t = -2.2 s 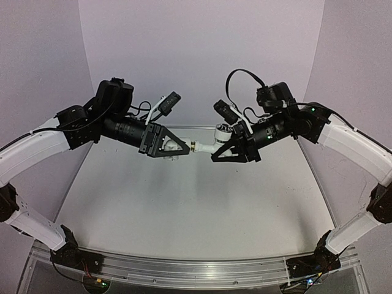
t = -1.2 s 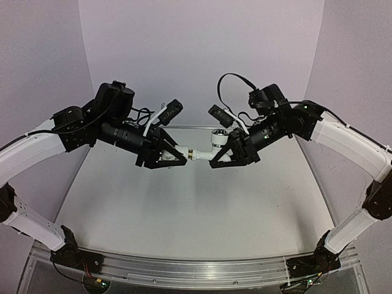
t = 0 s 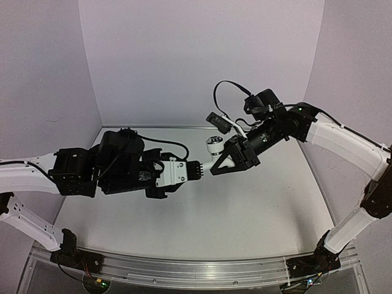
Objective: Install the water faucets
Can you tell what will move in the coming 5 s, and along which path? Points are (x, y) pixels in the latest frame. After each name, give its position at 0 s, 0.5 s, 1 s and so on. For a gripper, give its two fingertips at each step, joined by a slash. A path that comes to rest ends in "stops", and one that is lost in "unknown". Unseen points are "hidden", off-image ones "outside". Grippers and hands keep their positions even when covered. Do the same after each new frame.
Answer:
white plastic faucet: (213, 157) (213, 153) (215, 140) (219, 124) (217, 126) (216, 128) (209, 133) (206, 142) (216, 156) (221, 161) (221, 162)
white elbow pipe fitting: (178, 168) (188, 171) (202, 167) (203, 150) (198, 150) (194, 151) (186, 157) (179, 168) (182, 181) (186, 185) (186, 187)
robot's left gripper: (186, 164)/(188, 179) (188, 156)/(190, 176) (178, 137)/(191, 179) (174, 134)/(194, 164) (194, 142)/(208, 167) (196, 146)/(202, 158) (190, 154)/(196, 165) (182, 166)/(186, 175) (192, 179)/(191, 187) (199, 186)/(197, 192) (198, 186)/(196, 192)
robot's right gripper: (211, 172)/(210, 170) (210, 166)/(209, 163) (214, 153)/(214, 151) (214, 129)/(214, 128) (210, 134)/(210, 133) (210, 137)/(210, 136) (223, 132)/(223, 122) (245, 147)/(243, 115) (242, 164)/(238, 121) (227, 170)/(222, 141) (221, 169)/(218, 152)

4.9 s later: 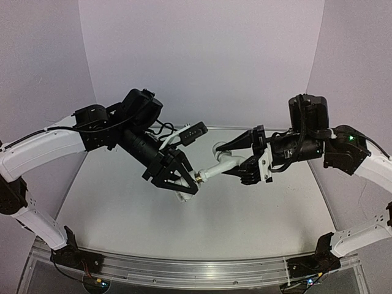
white plastic faucet: (222, 162) (219, 164) (213, 162) (213, 164) (213, 166) (219, 165) (224, 165) (230, 164) (227, 164) (224, 163) (218, 158)
white elbow pipe fitting: (186, 186) (184, 189) (180, 184) (181, 179) (182, 174) (184, 172) (186, 170) (188, 168) (185, 169) (182, 170) (177, 168)
robot's left gripper: (199, 185)/(196, 191) (196, 187)/(194, 193) (191, 179)/(191, 188) (189, 179)/(190, 191) (190, 162)/(192, 182) (175, 150)/(181, 174) (189, 170)/(187, 186) (196, 176)/(191, 185) (201, 185)/(195, 192) (200, 186)/(194, 193) (195, 184)/(191, 192)
robot's right gripper: (222, 170)/(217, 150) (220, 169)/(217, 155) (215, 166)/(213, 152) (213, 169)/(211, 155) (219, 165)/(219, 161) (229, 168)/(228, 162) (237, 166)/(237, 159) (237, 170)/(236, 163) (233, 169)/(232, 162) (231, 167)/(231, 158) (227, 158)/(226, 150)

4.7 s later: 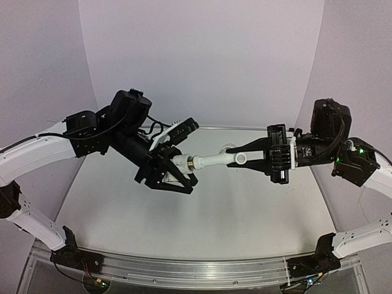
white plastic faucet: (219, 159) (217, 157) (217, 156) (219, 158) (221, 156) (222, 155) (222, 157) (224, 157) (227, 158) (231, 160) (233, 158)
white elbow pipe fitting: (178, 167) (176, 169) (176, 167) (182, 168) (184, 167) (187, 165) (187, 168) (187, 166) (188, 166) (190, 167) (192, 168)
robot's left gripper: (197, 183)/(192, 190) (195, 184)/(191, 192) (195, 181)/(191, 190) (198, 183)/(196, 191) (199, 181)/(198, 188) (201, 180)/(200, 186) (201, 183)/(200, 189) (202, 179)/(200, 189) (201, 173)/(199, 179) (204, 172)/(201, 177) (206, 175)/(204, 179)
robot's right gripper: (229, 160)/(228, 152) (227, 158)/(227, 149) (226, 168)/(225, 144) (217, 166)/(215, 145) (217, 167)/(215, 142) (219, 164)/(217, 146) (219, 161)/(218, 149) (220, 160)/(219, 149) (223, 161)/(223, 150) (229, 164)/(229, 154) (229, 164)/(229, 155)

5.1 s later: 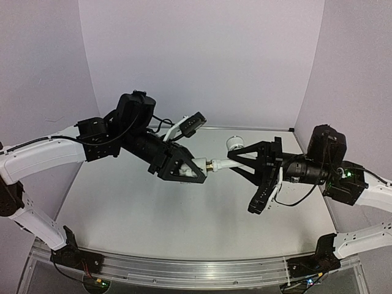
white plastic faucet: (233, 157) (234, 151) (234, 153) (232, 152) (232, 151) (232, 154) (232, 157) (230, 164) (228, 167) (228, 166) (229, 158)
robot's left gripper: (206, 177)/(204, 180) (206, 175)/(205, 178) (206, 174)/(205, 177) (207, 174)/(205, 176) (207, 173)/(206, 174) (205, 172)/(205, 175) (205, 173)/(204, 178) (204, 178)/(204, 186) (202, 180)/(203, 192) (196, 171)/(198, 185) (196, 163)/(199, 178)
robot's right gripper: (229, 162)/(229, 154) (229, 154)/(230, 148) (230, 158)/(230, 152) (227, 156)/(228, 150) (227, 153)/(228, 148) (227, 160)/(228, 152) (226, 163)/(226, 154) (226, 169)/(225, 159) (225, 174)/(224, 164) (219, 169)/(220, 160) (217, 155)/(220, 151)

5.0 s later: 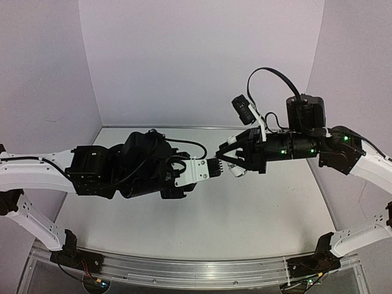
white plastic faucet: (229, 157) (228, 149) (232, 135) (232, 150) (232, 166) (235, 175) (231, 169) (223, 162) (220, 155) (219, 148) (222, 139)
white elbow pipe fitting: (191, 169) (187, 164) (186, 160) (188, 171) (190, 182) (193, 189) (189, 183) (184, 176) (182, 169) (181, 160) (185, 144)
robot's left gripper: (196, 163)/(199, 178) (195, 158)/(200, 173) (195, 159)/(199, 173) (201, 180)/(200, 192) (204, 188)/(200, 198) (208, 196)/(203, 204) (204, 190)/(199, 201) (197, 176)/(196, 189) (191, 165)/(193, 180) (187, 147)/(192, 163) (188, 130)/(194, 143)
robot's right gripper: (217, 154)/(220, 150) (217, 144)/(219, 138) (229, 133)/(229, 123) (231, 146)/(229, 134) (233, 171)/(230, 158) (238, 183)/(235, 170) (232, 179)/(229, 165) (219, 161)/(218, 150) (212, 152)/(213, 145) (210, 141)/(213, 138) (215, 130)/(218, 130)

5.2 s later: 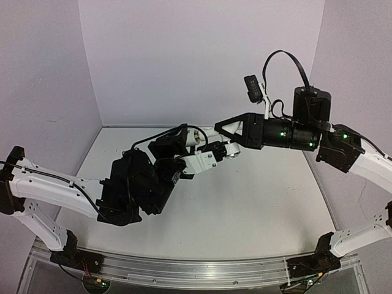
white plastic faucet: (223, 137) (222, 134) (223, 131) (231, 122) (237, 127) (240, 139) (237, 144) (233, 140) (228, 138) (223, 145) (226, 145)
white elbow pipe fitting: (187, 138) (189, 148) (188, 146) (193, 131) (194, 135) (192, 149) (190, 158) (187, 154) (184, 151) (181, 156) (183, 154)
robot's left gripper: (187, 127)/(192, 139) (192, 131)/(199, 148) (193, 135)/(203, 165) (163, 136)/(184, 177) (171, 144)/(178, 175) (197, 158)/(196, 192) (199, 157)/(197, 177) (195, 148)/(197, 165) (188, 145)/(193, 161) (182, 159)/(186, 171) (193, 165)/(194, 172)
robot's right gripper: (215, 127)/(218, 127) (215, 125)/(217, 123) (215, 123)/(218, 120) (224, 112)/(225, 106) (242, 129)/(242, 117) (244, 140)/(242, 127) (238, 148)/(236, 135) (232, 130)/(231, 122) (225, 127)/(232, 114) (266, 139)/(272, 90) (258, 192)/(257, 149)

